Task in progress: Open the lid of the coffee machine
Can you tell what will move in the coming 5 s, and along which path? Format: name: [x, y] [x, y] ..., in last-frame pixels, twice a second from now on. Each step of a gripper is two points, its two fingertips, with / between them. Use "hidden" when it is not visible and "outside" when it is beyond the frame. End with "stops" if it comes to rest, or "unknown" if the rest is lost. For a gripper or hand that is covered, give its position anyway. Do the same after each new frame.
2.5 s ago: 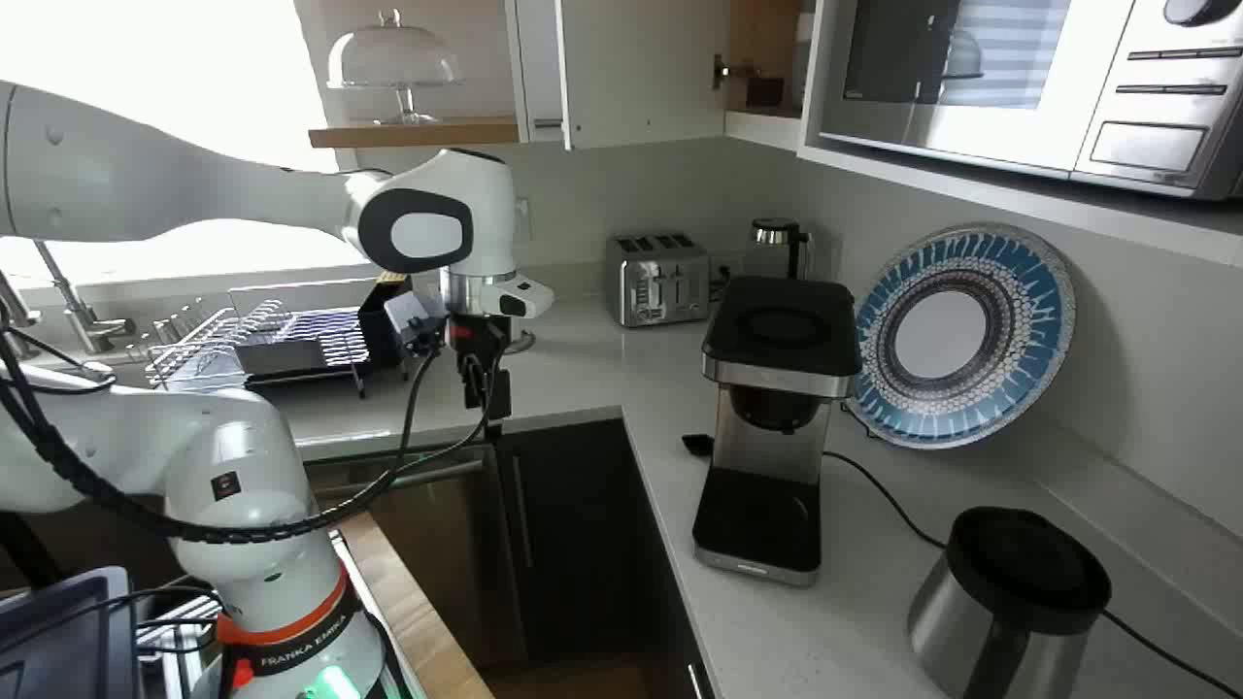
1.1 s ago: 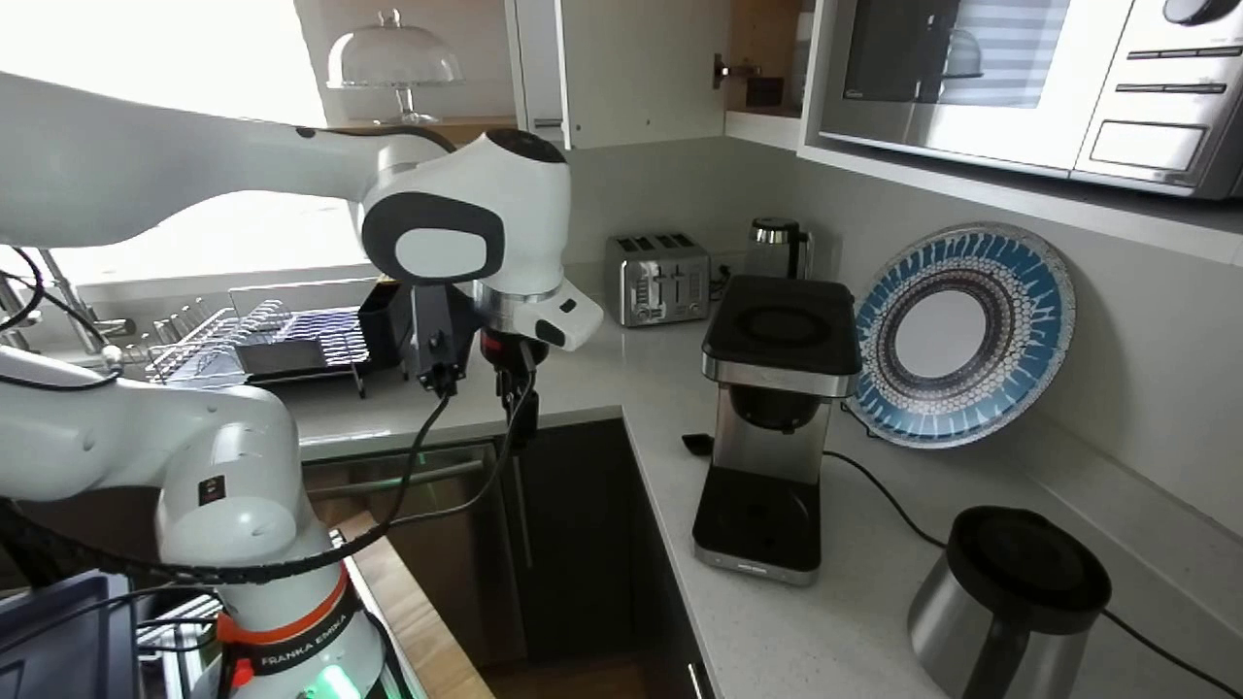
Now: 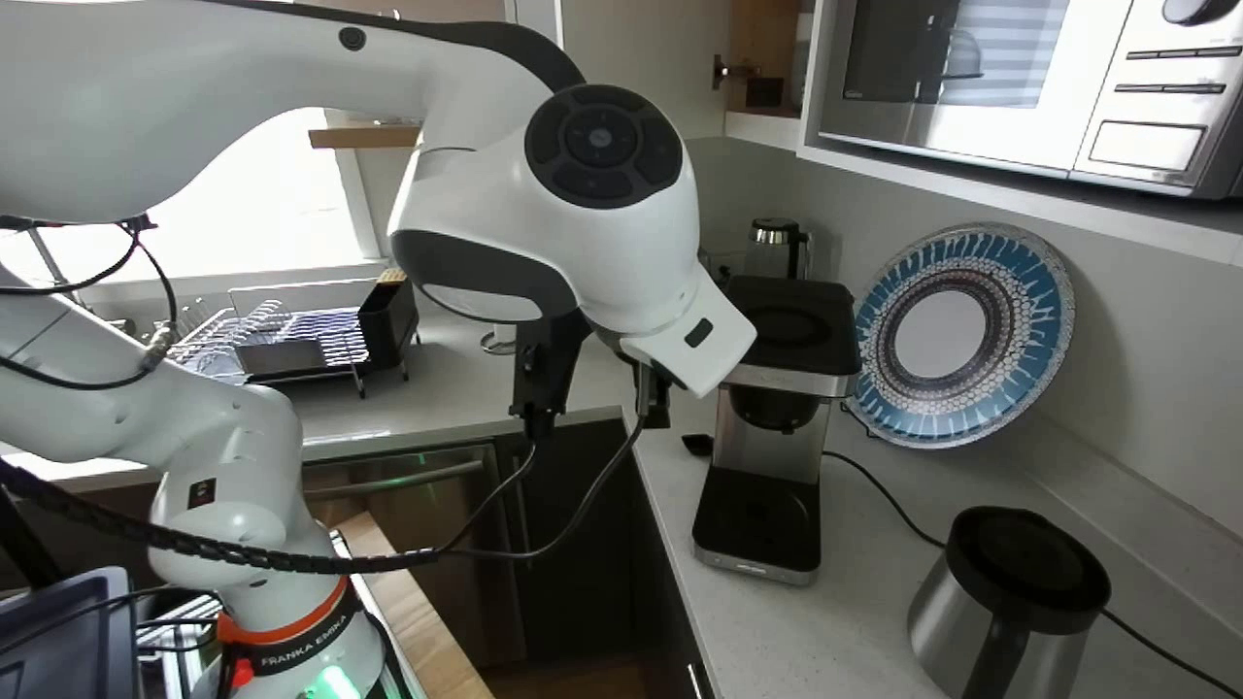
gripper: [658, 411]/[654, 335] [666, 409]/[663, 333] [713, 395]/[715, 316] [756, 390]/[765, 311] [771, 384]/[783, 308] [775, 373]/[788, 296] [770, 358]/[785, 279] [771, 383]/[785, 306] [769, 375]/[782, 299] [771, 372]/[786, 296] [777, 336]/[790, 257]

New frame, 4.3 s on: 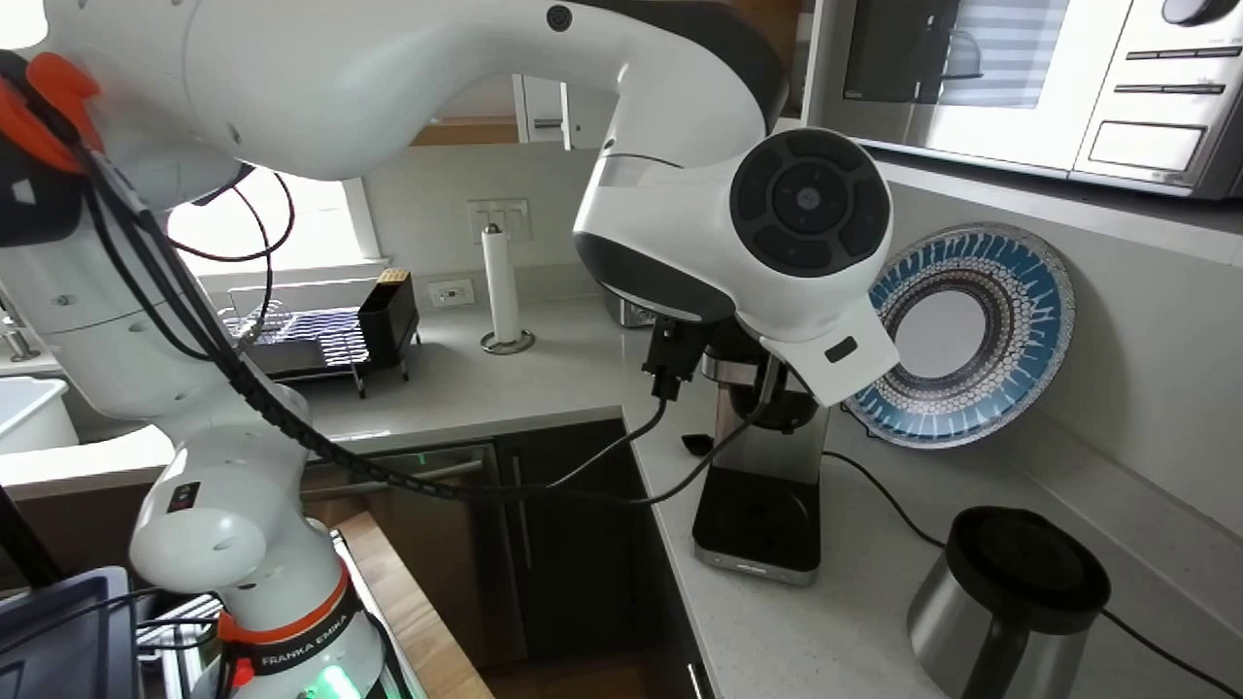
black coffee machine lid: [783, 322] [784, 313] [788, 295] [791, 276] [797, 251] [798, 239] stops
gripper: [770, 373]/[785, 298] [775, 357]/[789, 280] [777, 313]/[788, 233] [775, 264]/[779, 183] [768, 222]/[764, 144] [751, 199]/[742, 125] [745, 191]/[733, 120] [741, 191]/[728, 124] [745, 194]/[730, 128] [764, 225]/[740, 160] [735, 259]/[697, 204]

